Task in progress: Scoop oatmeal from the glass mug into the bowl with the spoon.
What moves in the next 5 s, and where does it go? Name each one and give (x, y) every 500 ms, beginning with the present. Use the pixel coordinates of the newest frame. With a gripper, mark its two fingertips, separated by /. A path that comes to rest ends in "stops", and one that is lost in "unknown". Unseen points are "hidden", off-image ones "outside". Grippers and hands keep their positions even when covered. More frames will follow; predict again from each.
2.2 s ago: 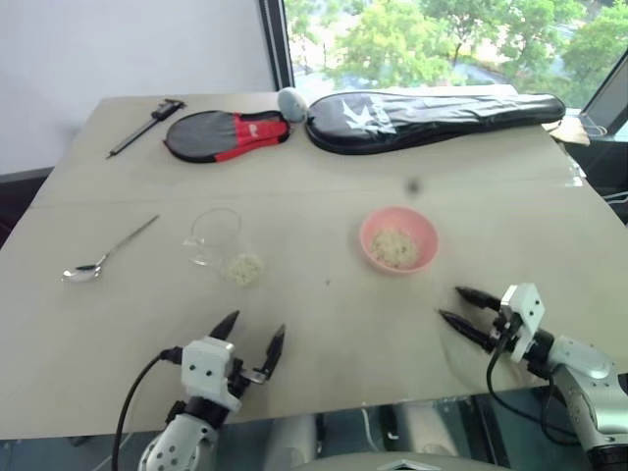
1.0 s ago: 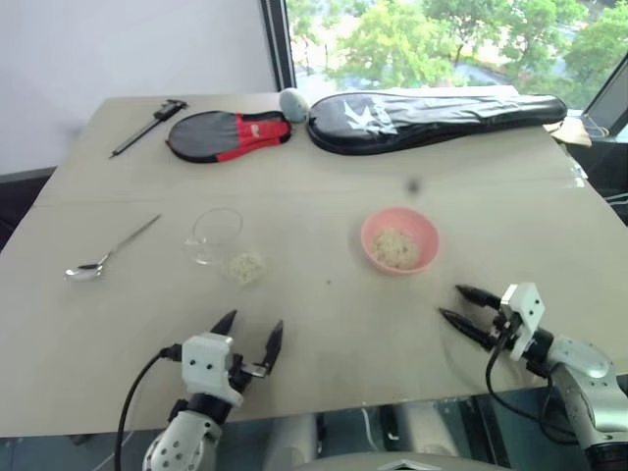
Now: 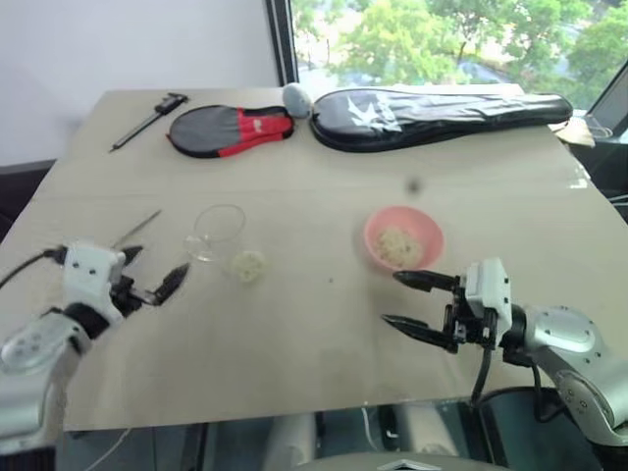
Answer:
metal spoon: (108, 252) (108, 252) (108, 252) (113, 254) (114, 239) (107, 130) (235, 93) (315, 129) (351, 158) (369, 145) (400, 128)
left gripper: (143, 246)/(190, 263) (129, 230)/(170, 248) (102, 235)/(146, 248) (117, 247)/(130, 251) (117, 236)/(122, 237) (106, 132)/(114, 134) (234, 93)/(240, 96) (310, 130)/(315, 135) (340, 155)/(349, 171) (263, 143)/(287, 167) (153, 180)/(188, 188)
right gripper: (392, 275)/(381, 316) (390, 270)/(378, 309) (394, 267)/(382, 304) (403, 263)/(389, 298) (404, 259)/(391, 294) (399, 239)/(385, 275) (390, 165)/(371, 184) (378, 128)/(365, 136) (371, 114)/(364, 116) (395, 102)/(389, 105) (433, 87)/(427, 90)

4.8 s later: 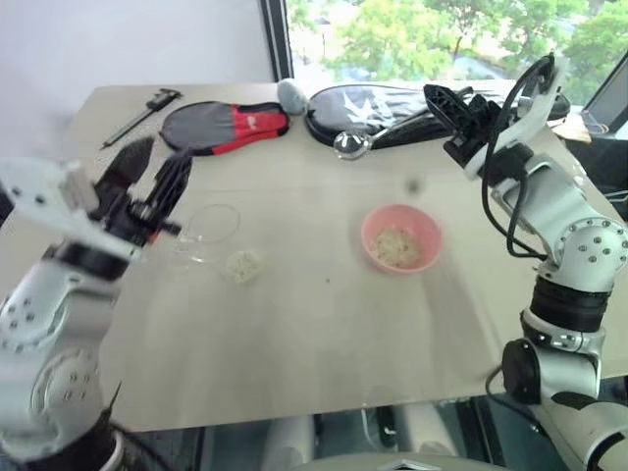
metal spoon: (396, 127) (405, 131) (409, 136) (413, 138) (413, 138) (415, 125) (416, 97) (391, 145) (379, 160) (368, 179) (378, 181)
glass mug: (228, 245) (228, 245) (228, 245) (228, 242) (268, 199) (303, 171) (325, 176) (346, 168) (355, 170) (354, 180) (364, 181)
left gripper: (154, 135)/(190, 148) (152, 246)/(184, 248) (178, 242)/(205, 246) (186, 234)/(194, 238) (230, 180)/(237, 185) (272, 143)/(278, 149) (303, 139)/(307, 146) (331, 132)/(333, 137) (340, 132)/(343, 137) (344, 138)/(346, 144) (346, 143)/(349, 148)
right gripper: (430, 85)/(424, 88) (439, 90)/(433, 93) (442, 98)/(436, 101) (446, 100)/(440, 103) (445, 101)/(439, 104) (447, 82)/(441, 85) (445, 42)/(439, 46) (406, 104)/(399, 108) (386, 126)/(380, 130) (380, 146)/(374, 149) (401, 146)/(396, 150)

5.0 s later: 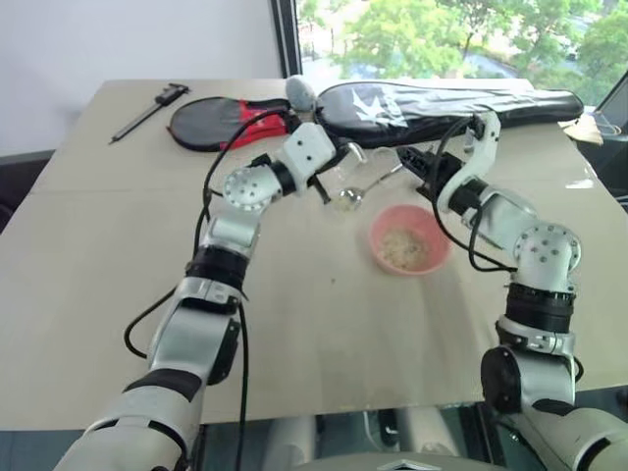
metal spoon: (378, 181) (392, 171) (413, 160) (427, 162) (445, 174) (455, 182) (438, 143) (417, 116) (371, 184) (350, 211) (345, 216)
glass mug: (364, 181) (362, 182) (358, 189) (357, 198) (351, 198) (343, 196) (339, 202) (336, 206) (341, 215) (339, 218) (338, 220)
left gripper: (346, 143)/(349, 148) (341, 145)/(344, 151) (334, 157)/(338, 163) (334, 164)/(338, 170) (327, 163)/(331, 169) (317, 162)/(321, 168) (310, 172)/(315, 178) (305, 181)/(311, 186) (312, 190)/(318, 196) (310, 197)/(316, 203) (307, 200)/(313, 206)
right gripper: (401, 146)/(396, 150) (421, 134)/(415, 138) (447, 122)/(443, 126) (461, 127)/(455, 131) (476, 139)/(471, 143) (484, 142)/(478, 146) (464, 98)/(458, 101) (442, 64)/(436, 68) (383, 147)/(377, 151) (387, 148)/(361, 160) (390, 132)/(367, 141)

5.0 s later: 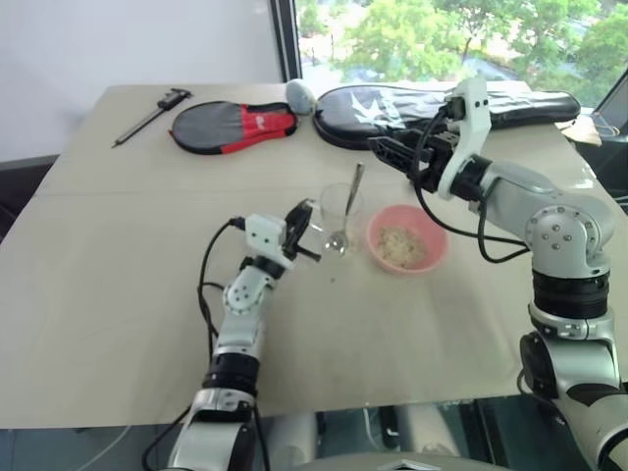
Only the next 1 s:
left gripper: (307, 200)/(313, 206) (293, 203)/(316, 213) (244, 247)/(268, 260)
right gripper: (390, 132)/(367, 141) (389, 135)/(366, 143) (482, 182)/(458, 191)

